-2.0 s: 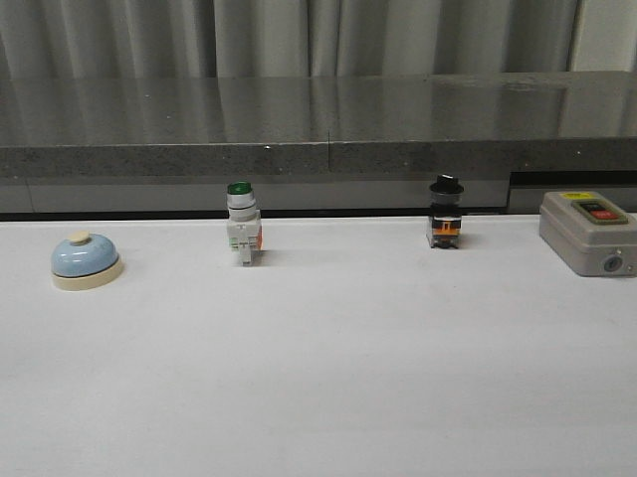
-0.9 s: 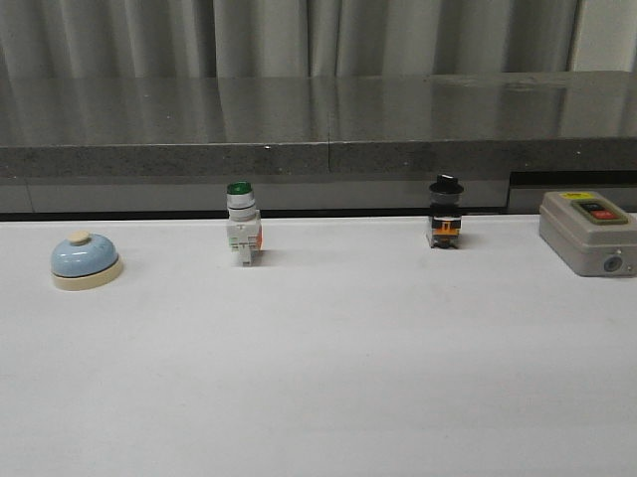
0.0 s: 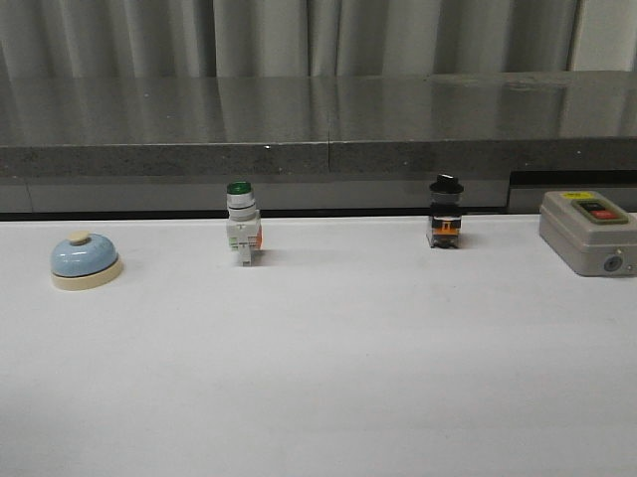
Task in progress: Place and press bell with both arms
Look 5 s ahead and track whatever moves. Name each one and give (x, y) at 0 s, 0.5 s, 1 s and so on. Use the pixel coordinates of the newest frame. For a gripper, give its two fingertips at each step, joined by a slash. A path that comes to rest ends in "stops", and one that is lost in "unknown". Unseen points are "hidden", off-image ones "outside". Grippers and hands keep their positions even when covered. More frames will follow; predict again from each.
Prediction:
blue bell with cream base: (86, 262) (86, 262) (86, 262) (86, 262) (86, 262) (84, 263) (71, 250) (97, 203) (229, 224) (330, 287) (338, 312)
robot's left gripper: outside outside outside (20, 173)/(92, 175) (47, 234)/(114, 237) (55, 269)/(116, 272) (53, 264)/(98, 267) (39, 185)/(89, 187) (228, 230)/(274, 242) (327, 290)/(375, 309) (322, 313)/(377, 337)

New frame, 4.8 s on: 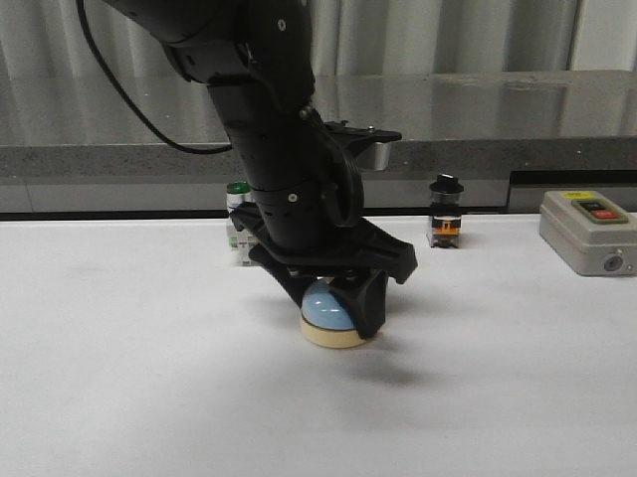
robot's left gripper: (325, 314)/(373, 336) (326, 292)/(393, 319) (313, 220)/(383, 241) (121, 137)/(191, 145) outside outside stops

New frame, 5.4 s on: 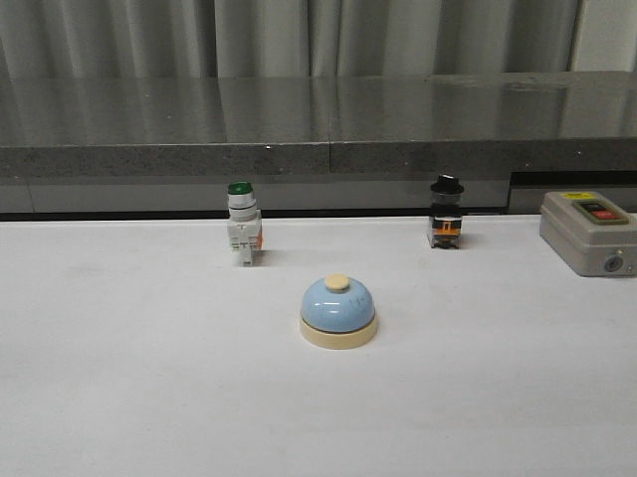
robot's right gripper: outside outside outside outside outside outside (545, 192)/(545, 192) (364, 243)/(364, 243) (336, 261)/(336, 261) (341, 287)/(341, 287) (344, 249)/(344, 249)

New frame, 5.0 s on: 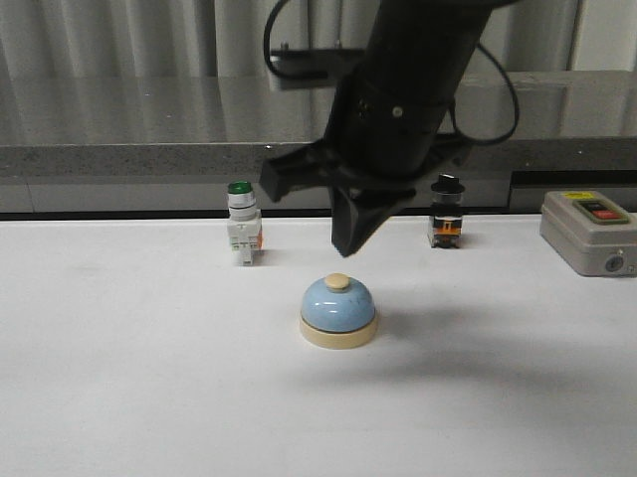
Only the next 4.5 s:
robot's right gripper: (344, 249)/(344, 249) (453, 80)/(453, 80) outside outside stops

